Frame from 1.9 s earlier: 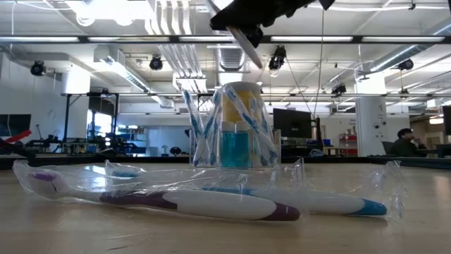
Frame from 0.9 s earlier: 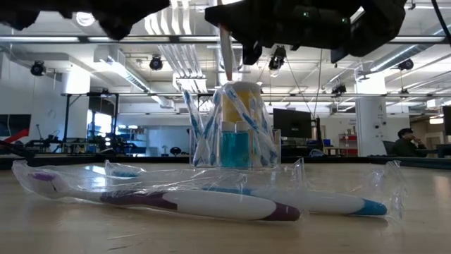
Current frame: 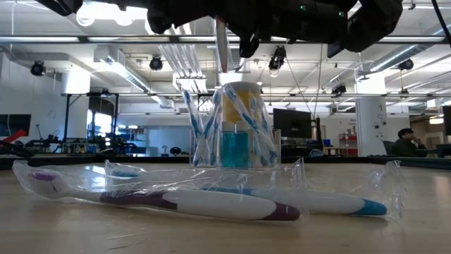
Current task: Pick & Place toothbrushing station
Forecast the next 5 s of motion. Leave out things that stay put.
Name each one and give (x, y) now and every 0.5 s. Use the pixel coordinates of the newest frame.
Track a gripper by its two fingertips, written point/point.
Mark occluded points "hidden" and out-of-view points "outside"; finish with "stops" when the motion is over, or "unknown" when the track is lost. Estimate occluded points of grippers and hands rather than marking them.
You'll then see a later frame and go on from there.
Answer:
wrapped orange toothbrush: (221, 25) (221, 29) (216, 12) (169, 23) (141, 40) (164, 67) (190, 99) (200, 121) (202, 122) (202, 121) (196, 121)
robot's left gripper: (217, 6)/outside (226, 4)/outside outside outside (141, 32)/(140, 31) (164, 48)/(165, 47) (200, 82)/(201, 81) (207, 114)/(208, 113) (208, 115)/(208, 114) (209, 113)/(212, 111) (204, 78)/(207, 74)
robot's right gripper: (204, 3)/(204, 4) (204, 5)/(204, 6) (206, 6)/(205, 11) (210, 27)/(208, 37) (214, 30)/(213, 35) (265, 9)/(265, 9) (300, 23)/(299, 23) outside outside outside outside

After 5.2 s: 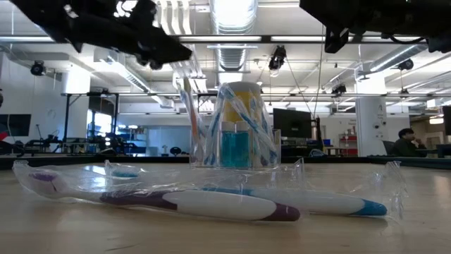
robot's left gripper: (190, 59)/(193, 55) (145, 52)/(146, 51) (134, 66)/(134, 66) (116, 71)/(116, 71) (113, 73)/(112, 73) (113, 77)/(113, 76) (116, 88)/(116, 88) (117, 94)/(117, 94) (117, 94)/(116, 93) (115, 91)/(115, 91) (113, 85)/(112, 85)
robot's right gripper: (300, 3)/(300, 3) (318, 28)/(318, 28) (346, 37)/(346, 37) (357, 66)/(357, 66) (352, 71)/(352, 71) (349, 78)/(349, 78) (343, 99)/(343, 99) (348, 126)/(348, 126) (332, 76)/(332, 76) (299, 64)/(299, 64) (274, 77)/(274, 85)

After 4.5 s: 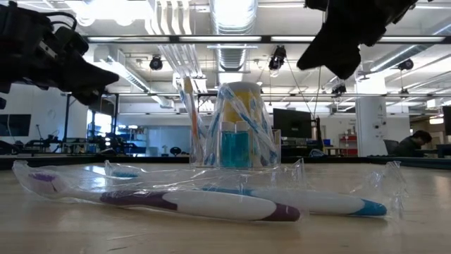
wrapped blue toothbrush: (254, 192) (254, 192) (257, 191) (266, 188) (279, 146) (288, 4) hidden hidden hidden hidden hidden
robot's left gripper: (115, 91)/(115, 91) (113, 85)/(112, 85) (112, 83)/(112, 82) (112, 83)/(112, 82) (109, 82)/(109, 81) (115, 84)/(114, 83) (115, 93)/(115, 93) (115, 100)/(114, 99) (115, 102)/(115, 102) (136, 34)/(135, 34) (151, 0)/outside
robot's right gripper: (299, 64)/(299, 64) (274, 77)/(274, 85) (310, 183)/(309, 176) (336, 220)/(329, 206) (335, 163)/(334, 163) outside outside outside outside outside outside

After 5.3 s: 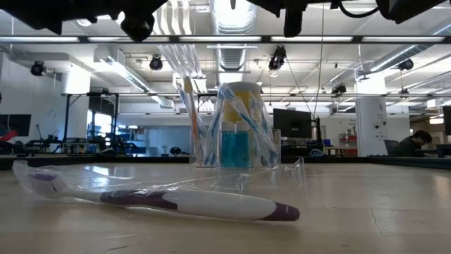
wrapped orange toothbrush: (194, 121) (194, 121) (194, 121) (194, 121) (194, 121) (194, 121) (194, 121) (194, 121) (194, 121) (199, 122) (212, 126)
wrapped blue toothbrush: (233, 1) (234, 2) hidden hidden hidden hidden hidden hidden hidden (174, 60) (198, 83)
robot's left gripper: outside outside outside outside outside outside outside outside outside (177, 45)/(177, 44) (206, 68)/(207, 68)
robot's right gripper: outside outside outside outside outside outside outside outside outside (314, 1)/(314, 1) (335, 24)/(335, 25)

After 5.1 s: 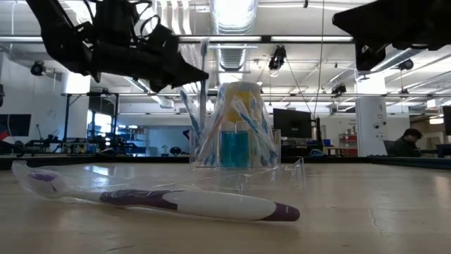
wrapped blue toothbrush: (203, 87) (203, 120) (201, 124) (199, 123) stops
robot's left gripper: (206, 75)/(207, 75) (208, 109)/(208, 109) (204, 122)/(205, 121) (204, 118)/(210, 114) (199, 97)/(207, 90) (191, 71)/(189, 64) (236, 89)/(237, 89) (214, 80)/(215, 80) (184, 63)/(184, 63) (129, 37)/(129, 36) (117, 69)/(117, 69)
robot's right gripper: (333, 21)/(333, 21) (328, 12)/(328, 13) (328, 13)/(328, 14) (329, 15)/(328, 15) (329, 20)/(329, 20) (329, 22)/(329, 23) (325, 9)/(325, 10) (325, 11)/(325, 12) (326, 13)/(325, 14) (321, 14)/(321, 14) (290, 6)/(290, 7)

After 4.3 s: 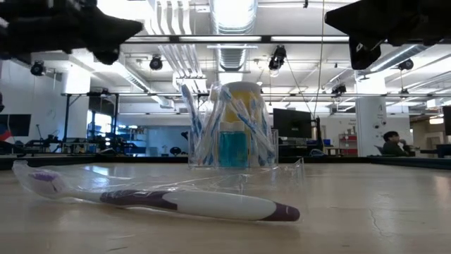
wrapped purple toothbrush: (161, 196) (161, 196) (161, 196) (161, 196) (161, 196) (158, 191) (162, 188) hidden hidden hidden (271, 7)
robot's left gripper: (144, 26)/(144, 26) (120, 53)/(119, 53) (116, 76)/(116, 76) (116, 77)/(116, 77) (116, 76)/(116, 76) (116, 77)/(116, 76) (116, 77)/(116, 76) (116, 77)/(116, 76) (116, 77)/(116, 76) (102, 38)/(101, 37) (132, 22)/(126, 15)
robot's right gripper: (325, 18)/(325, 19) (306, 10)/(305, 10) (257, 13)/(257, 13) (214, 26)/(217, 33) (158, 101)/(180, 114) (171, 209)/(191, 203) (192, 208)/(195, 207) (204, 96)/(205, 98) outside outside outside

